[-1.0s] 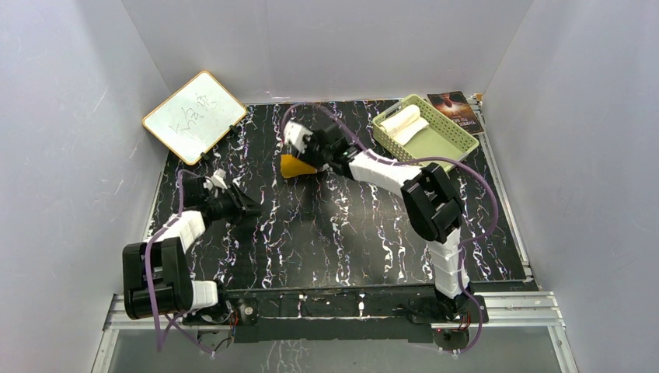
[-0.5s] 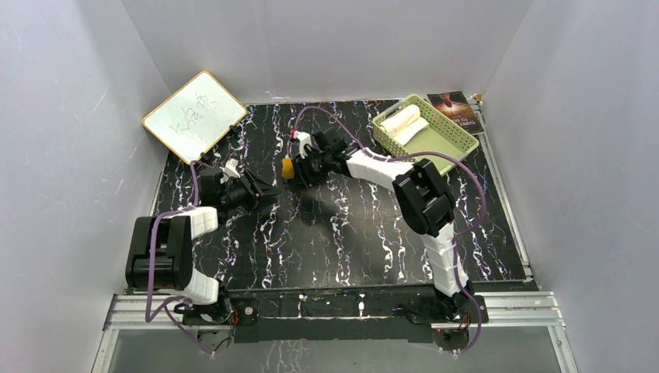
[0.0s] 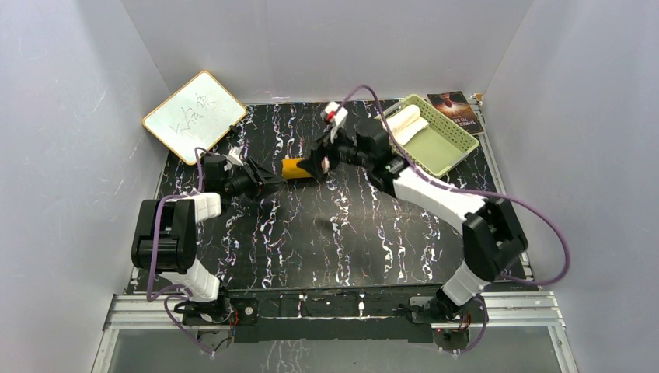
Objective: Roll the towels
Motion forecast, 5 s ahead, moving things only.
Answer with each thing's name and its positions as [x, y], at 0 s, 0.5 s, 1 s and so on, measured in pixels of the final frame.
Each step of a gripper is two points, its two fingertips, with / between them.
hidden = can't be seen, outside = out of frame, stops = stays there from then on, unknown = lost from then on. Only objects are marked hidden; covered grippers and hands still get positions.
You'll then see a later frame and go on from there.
rolled orange towel: [303, 167] [303, 167] [303, 167] [302, 169] [335, 106] [384, 105] [436, 127] [435, 133] [421, 137] stops
robot's left gripper: [278, 187]/[283, 179] [257, 181]/[262, 173] [259, 187]/[264, 180] [260, 188]/[264, 181] [256, 176]/[261, 170] [266, 173]/[273, 167] [277, 177]/[284, 171] [278, 184]/[285, 178] [277, 188]/[285, 182] stops
robot's right gripper: [296, 162]/[313, 142] [301, 171]/[305, 146] [303, 175]/[303, 151] [299, 175]/[298, 171] [327, 116]/[330, 114] [440, 92]/[444, 95] [438, 127]/[440, 130] [439, 134]/[441, 137] [419, 138]/[421, 141] [430, 137]/[433, 139] [422, 134]/[428, 139]

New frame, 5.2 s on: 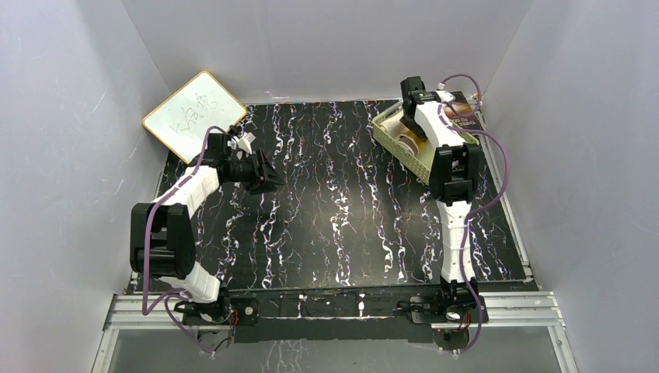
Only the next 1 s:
robot's left gripper: [277, 188]/[285, 182] [277, 178]/[285, 172] [245, 143]/[269, 140]
robot's right gripper: [413, 129]/[426, 139] [397, 73]/[422, 91] [402, 98]/[428, 114]

